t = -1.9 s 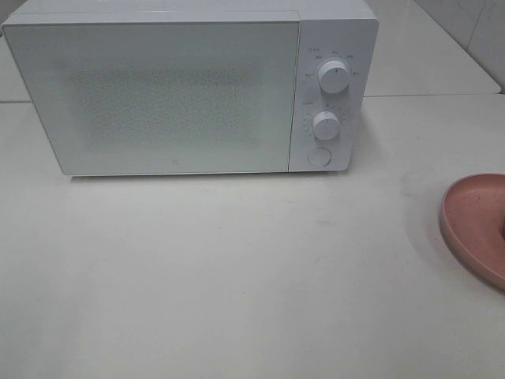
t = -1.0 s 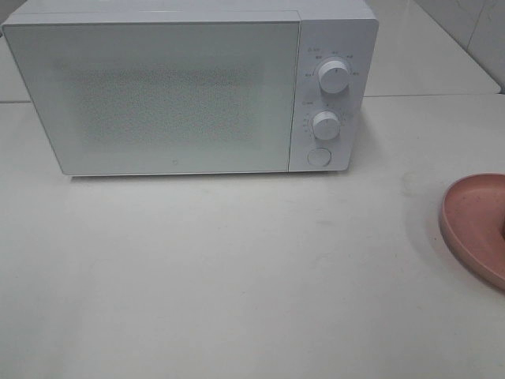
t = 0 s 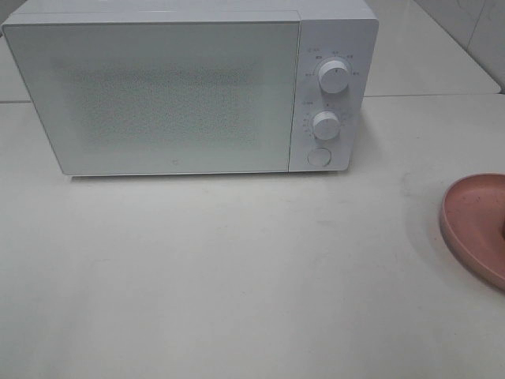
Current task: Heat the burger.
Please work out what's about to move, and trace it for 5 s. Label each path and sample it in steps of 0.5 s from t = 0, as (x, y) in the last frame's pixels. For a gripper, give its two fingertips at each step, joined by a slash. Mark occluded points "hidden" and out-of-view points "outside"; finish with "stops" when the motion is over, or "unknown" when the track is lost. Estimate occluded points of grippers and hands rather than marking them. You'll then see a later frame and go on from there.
black robot gripper: outside outside outside (470, 66)/(477, 66) (458, 71)/(464, 71) (396, 99)/(402, 99) (365, 123)/(371, 123) (333, 146)/(339, 146) (324, 145)/(329, 145) (324, 141)/(328, 143) (338, 152)/(340, 157)

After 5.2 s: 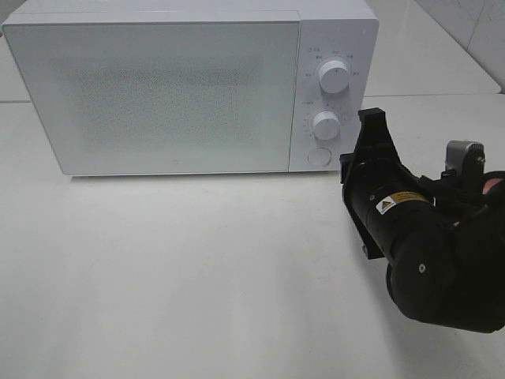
white microwave door: (161, 97) (161, 97) (161, 97) (161, 97) (161, 97) (161, 97) (158, 108) (137, 143) (118, 159) (102, 171) (93, 178)
black robot gripper: (344, 156)/(344, 162) (335, 171)/(335, 176) (325, 163)/(325, 168) (321, 156)/(321, 161) (320, 154)/(320, 159) (318, 154)/(318, 159) (317, 154)/(317, 158) (316, 153)/(316, 158) (317, 153)/(317, 158) (318, 153)/(318, 157) (318, 156)/(320, 161)

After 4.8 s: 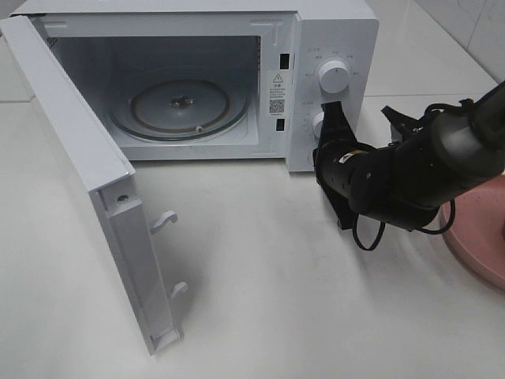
black robot gripper: (318, 152)/(319, 157) (319, 162)/(322, 167) (307, 207)/(312, 211) (354, 217)/(378, 213) (401, 227)/(444, 215) (435, 237)/(495, 219) (421, 248)/(487, 227) (412, 250)/(476, 228) (420, 253)/(469, 235) (446, 248)/(469, 236) (466, 249)/(477, 239)

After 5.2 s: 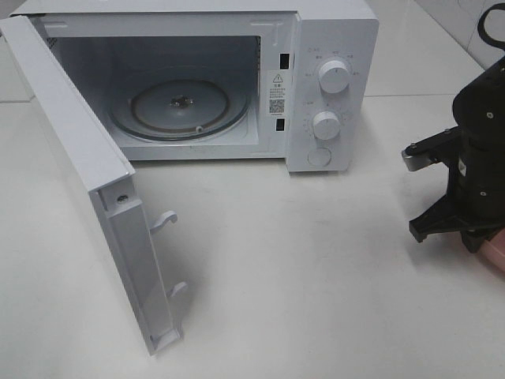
pink plate: (503, 225) hidden hidden (503, 193) (482, 199) (430, 203) (369, 204) (330, 194) (317, 190) (308, 188) (299, 185)
burger: hidden hidden hidden hidden (491, 154) (448, 154) (378, 155) (332, 147) (309, 147) (296, 147) (287, 145)
black robot gripper: (472, 251)/(482, 241) (487, 257)/(496, 247) (492, 254)/(501, 244) (487, 243)/(496, 233) (473, 243)/(480, 232) (442, 241)/(447, 230) (403, 233)/(405, 221) (374, 218)/(375, 207) (370, 208)/(372, 197) (368, 200)/(370, 189) (364, 194)/(365, 183)

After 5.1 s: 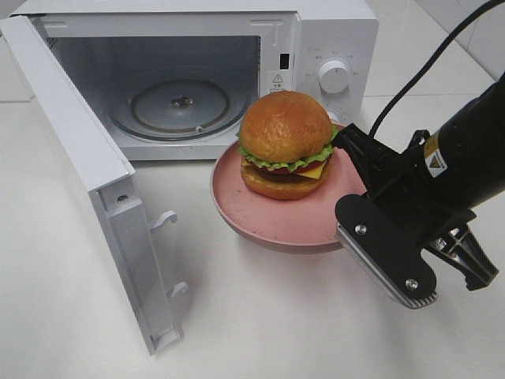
pink plate: (297, 185) (264, 166) (226, 158) (195, 144) (178, 133) (166, 120) (165, 117) (165, 103) (167, 103) stops
burger: (286, 144) (256, 123) (220, 116) (189, 105) (175, 97) (165, 85) (163, 83) (164, 72) (166, 73) stops
black robot gripper: (363, 193)/(365, 182) (330, 174)/(331, 163) (286, 163)/(288, 152) (249, 147)/(251, 137) (226, 136)/(228, 126) (210, 123)/(211, 114) (203, 122)/(204, 114) (197, 114)/(199, 106) (196, 117)/(197, 107) (195, 121)/(195, 107) (201, 145)/(197, 88)

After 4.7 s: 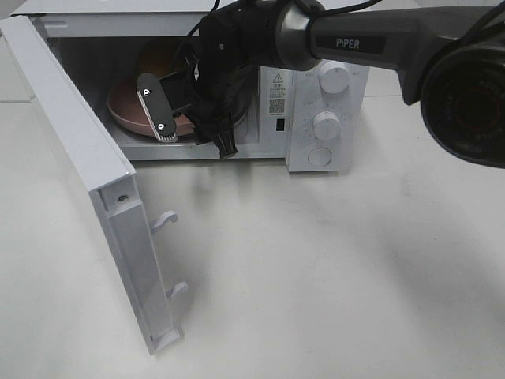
black robot gripper: (199, 140)/(196, 98) (202, 149)/(197, 81) (222, 164)/(213, 71) (248, 175)/(236, 69) (286, 197)/(284, 69) (329, 226)/(338, 88) (389, 242)/(418, 95) (437, 257)/(479, 103) outside outside outside

